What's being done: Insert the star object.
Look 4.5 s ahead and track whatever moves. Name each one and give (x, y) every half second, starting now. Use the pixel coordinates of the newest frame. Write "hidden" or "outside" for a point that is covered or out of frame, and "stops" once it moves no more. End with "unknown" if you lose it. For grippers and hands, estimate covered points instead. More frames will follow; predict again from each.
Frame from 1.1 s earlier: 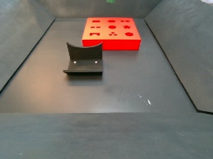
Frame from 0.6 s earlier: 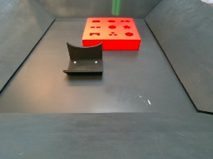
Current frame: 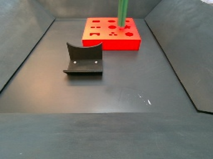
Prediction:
green star peg: (122, 13) (125, 13) (128, 12) (130, 12) (130, 13) (130, 13) (129, 13) (129, 14) (128, 14) (126, 15)

